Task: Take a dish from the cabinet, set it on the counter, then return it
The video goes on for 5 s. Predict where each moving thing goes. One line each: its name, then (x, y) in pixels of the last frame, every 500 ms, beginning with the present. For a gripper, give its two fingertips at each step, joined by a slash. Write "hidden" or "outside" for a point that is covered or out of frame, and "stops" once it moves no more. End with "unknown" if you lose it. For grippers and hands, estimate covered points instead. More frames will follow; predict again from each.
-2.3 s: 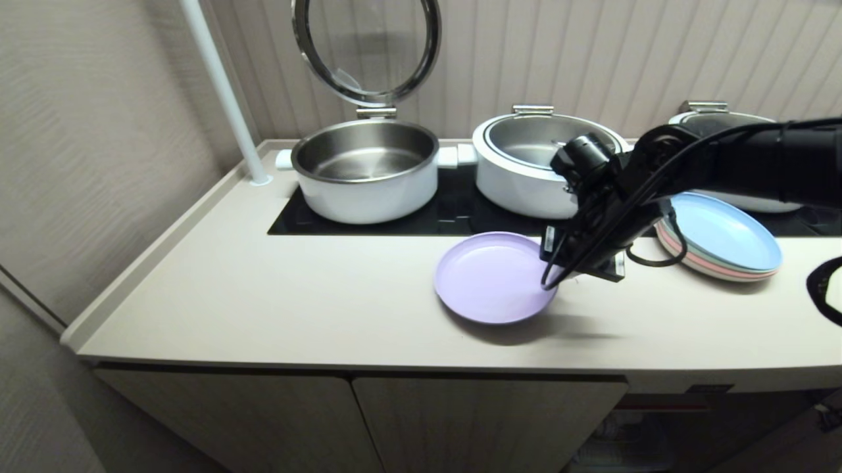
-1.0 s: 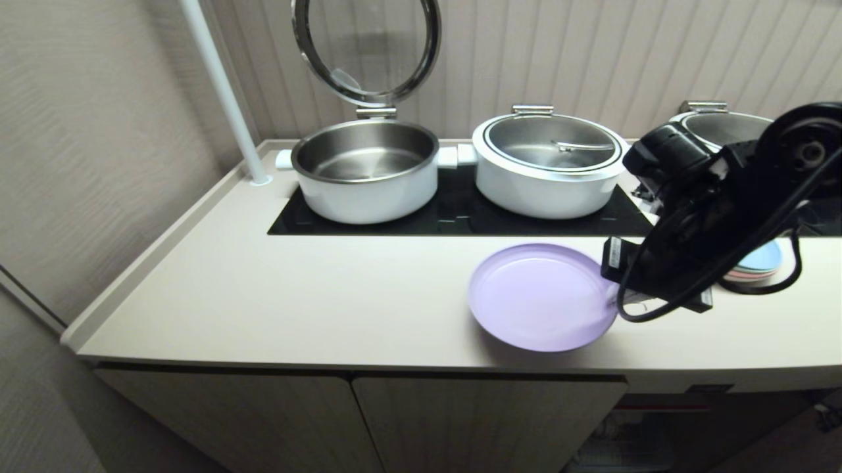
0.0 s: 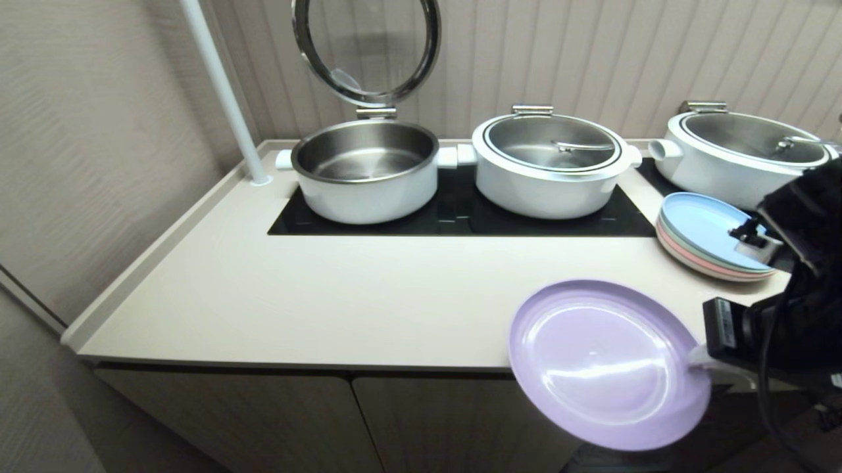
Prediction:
purple plate: (610, 365) (645, 419) (679, 472) (689, 472) stops
robot's right gripper: (695, 363)/(700, 364) (747, 429)/(752, 430) outside outside outside outside outside outside outside stops

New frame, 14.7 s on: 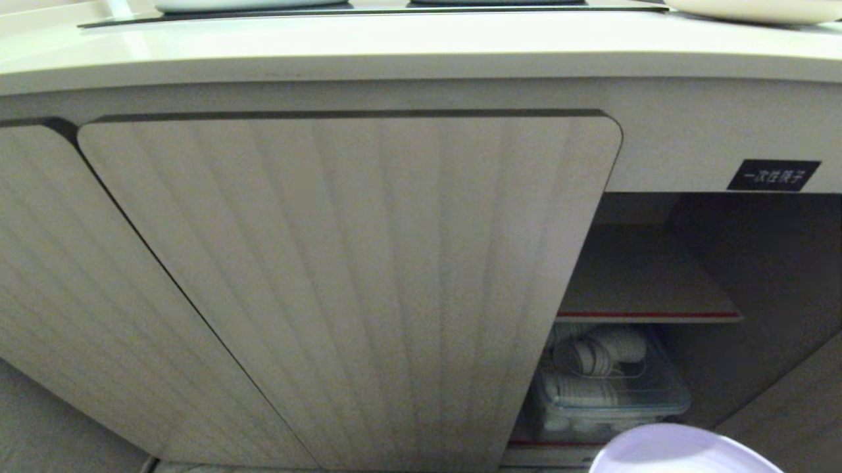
purple plate: (699, 472) (708, 472) (714, 468) (720, 458) (726, 440) (726, 421) (712, 401) (692, 384) (676, 365) (665, 342) (656, 325)
robot's right gripper: outside outside outside outside outside outside (811, 459)/(816, 464) (773, 437)/(778, 442) (751, 415)/(755, 420) (730, 387)/(734, 392) (717, 370)/(721, 374)

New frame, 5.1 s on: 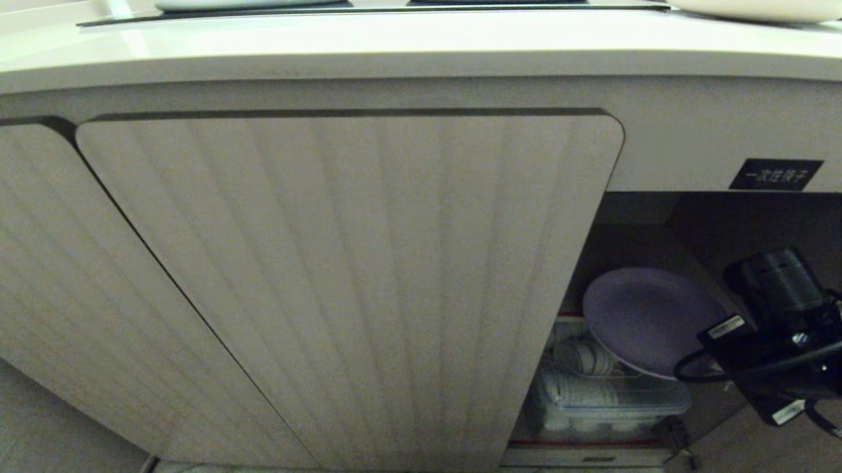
purple plate: (655, 323) (650, 315) (644, 302) (638, 292) (636, 287) (634, 282) (633, 281) (630, 280) (627, 278) stops
robot's right gripper: (716, 370)/(720, 374) (708, 362)/(711, 365) (697, 346)/(700, 350) (687, 336)/(690, 339) (682, 334)/(685, 338) (678, 328)/(680, 331) (675, 327)/(677, 330) (671, 324)/(673, 327) (666, 320)/(668, 323) stops

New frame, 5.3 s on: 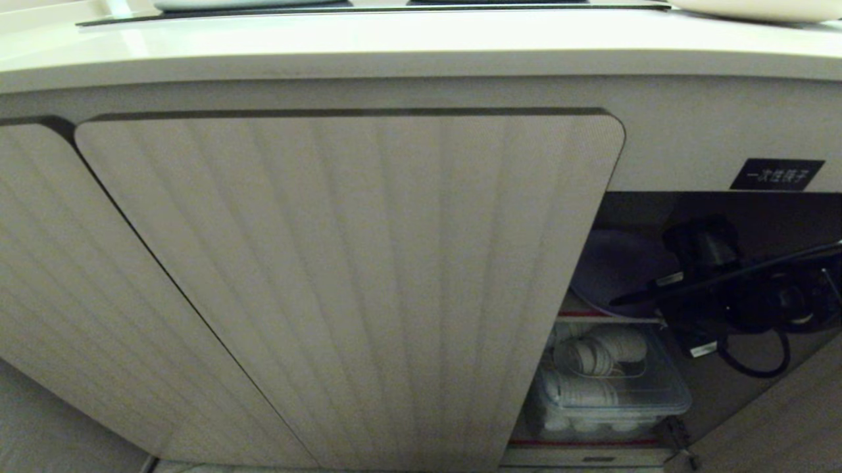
robot's right gripper: (660, 317)/(662, 321) (660, 314)/(662, 317) (660, 313)/(662, 316) (658, 313)/(660, 316) (654, 307)/(656, 310) (655, 304)/(657, 307) stops

